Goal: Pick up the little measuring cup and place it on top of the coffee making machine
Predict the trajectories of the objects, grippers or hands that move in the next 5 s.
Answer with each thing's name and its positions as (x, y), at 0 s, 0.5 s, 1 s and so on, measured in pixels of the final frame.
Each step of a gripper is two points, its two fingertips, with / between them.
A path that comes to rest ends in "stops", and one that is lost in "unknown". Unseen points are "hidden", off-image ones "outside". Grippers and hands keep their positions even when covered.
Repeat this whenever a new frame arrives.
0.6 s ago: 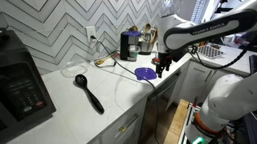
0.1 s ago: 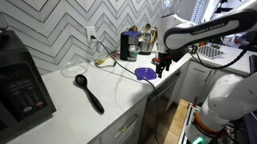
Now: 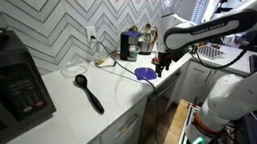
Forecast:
gripper: (166, 70)/(160, 77) (176, 53)/(167, 56) (183, 48)/(172, 49) (186, 51)/(177, 53) (187, 53)/(179, 56) (184, 54)/(177, 56) (181, 56)/(175, 58) (179, 59)/(175, 60) (176, 59)/(173, 60) (175, 60)/(173, 61) (174, 59)/(174, 59)

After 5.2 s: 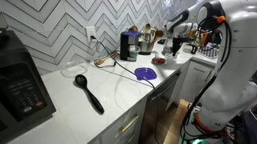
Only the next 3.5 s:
small clear measuring cup: (174, 57) (176, 34) (173, 34) (154, 25) (141, 26) (134, 28) (134, 29) (135, 30)
gripper: (174, 56)/(174, 56) (174, 36)/(174, 36) (173, 33)/(173, 33) (153, 23)/(153, 23) (136, 23)/(136, 23) (134, 26)/(134, 26) (134, 27)/(134, 27) (135, 27)/(132, 27)

